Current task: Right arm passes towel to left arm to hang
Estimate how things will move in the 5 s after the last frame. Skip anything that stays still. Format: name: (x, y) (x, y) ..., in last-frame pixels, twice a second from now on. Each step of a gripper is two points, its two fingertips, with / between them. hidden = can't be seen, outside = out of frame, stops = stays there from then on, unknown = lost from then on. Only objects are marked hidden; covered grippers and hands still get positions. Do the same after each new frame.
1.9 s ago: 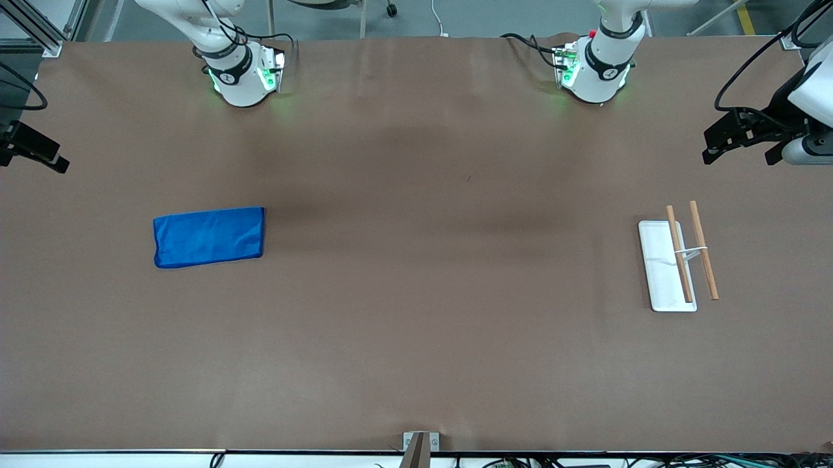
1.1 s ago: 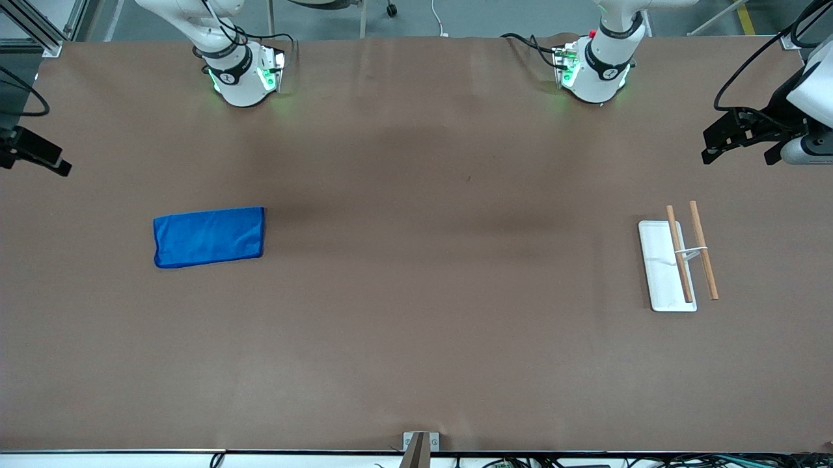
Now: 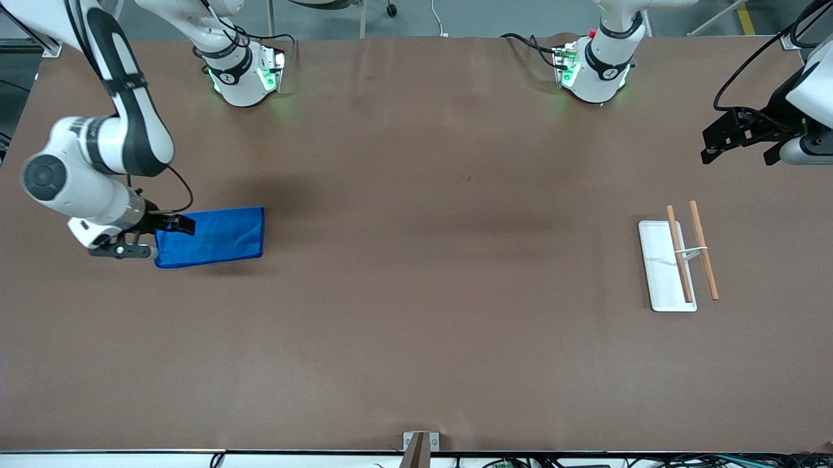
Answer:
blue towel: (210, 237) (210, 237) (210, 237) (214, 234) (218, 232) (222, 229) (300, 216) (387, 184) (452, 157) (470, 147) (473, 146)
robot's left gripper: (705, 159)/(763, 159) (696, 171)/(753, 172) (700, 169)/(758, 170) (700, 167)/(757, 168) (699, 166)/(756, 167) (689, 163)/(743, 167) (624, 118)/(663, 140) (561, 87)/(578, 115) (502, 110)/(508, 134) (494, 119)/(492, 142) (496, 130)/(492, 151)
robot's right gripper: (153, 230)/(189, 231) (170, 240)/(203, 240) (181, 239)/(211, 238) (190, 239)/(201, 238) (190, 231)/(193, 231) (207, 225)/(210, 225) (285, 213)/(288, 212) (377, 175)/(379, 174) (448, 149)/(449, 148) (467, 138)/(468, 137) (466, 140)/(467, 139)

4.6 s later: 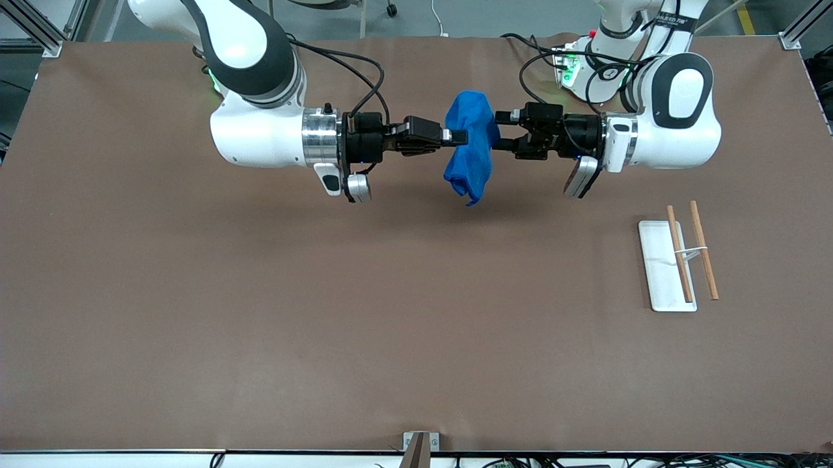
blue towel: (471, 146) (473, 146) (475, 147) (476, 147) (483, 158) (497, 181) (537, 200) (609, 215) (666, 225) (699, 230) (702, 234)
robot's left gripper: (494, 121)/(492, 143) (496, 132)/(492, 153) (497, 144)/(490, 162) (491, 150)/(487, 159) (490, 159)/(490, 159) (493, 160)/(493, 161) (548, 166)/(549, 167) (634, 186)/(634, 186) (706, 200)/(707, 200) (756, 207)/(757, 208) (774, 211)/(775, 212)
robot's right gripper: (467, 138)/(468, 137) (467, 140)/(467, 139) (471, 139)/(472, 138) (471, 139)/(473, 138) (471, 139)/(472, 138) (432, 169)/(444, 164) (290, 220)/(325, 217) (144, 215)/(187, 222) (63, 177)/(108, 187) (15, 157)/(65, 167) outside/(54, 156)

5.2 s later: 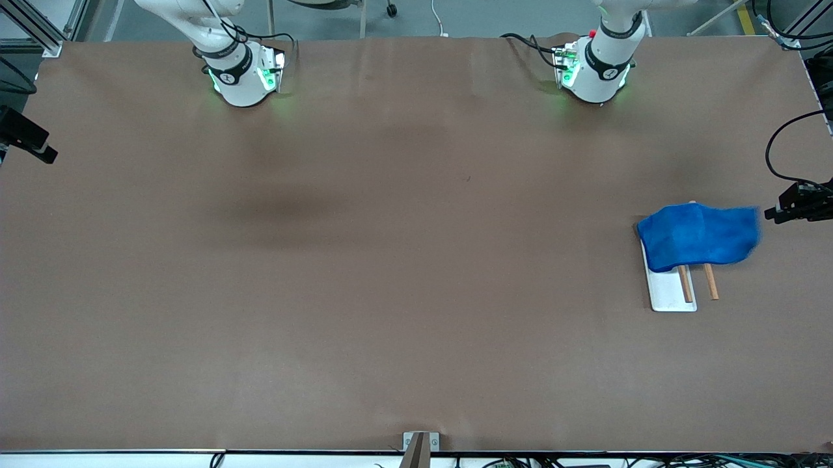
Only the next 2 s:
blue towel: (698, 235) (686, 237) (675, 238) stops
robot's left gripper: (770, 210)/(779, 214) (773, 211)/(808, 221) (710, 211)/(758, 215) (681, 165)/(736, 168) (701, 139)/(761, 141)

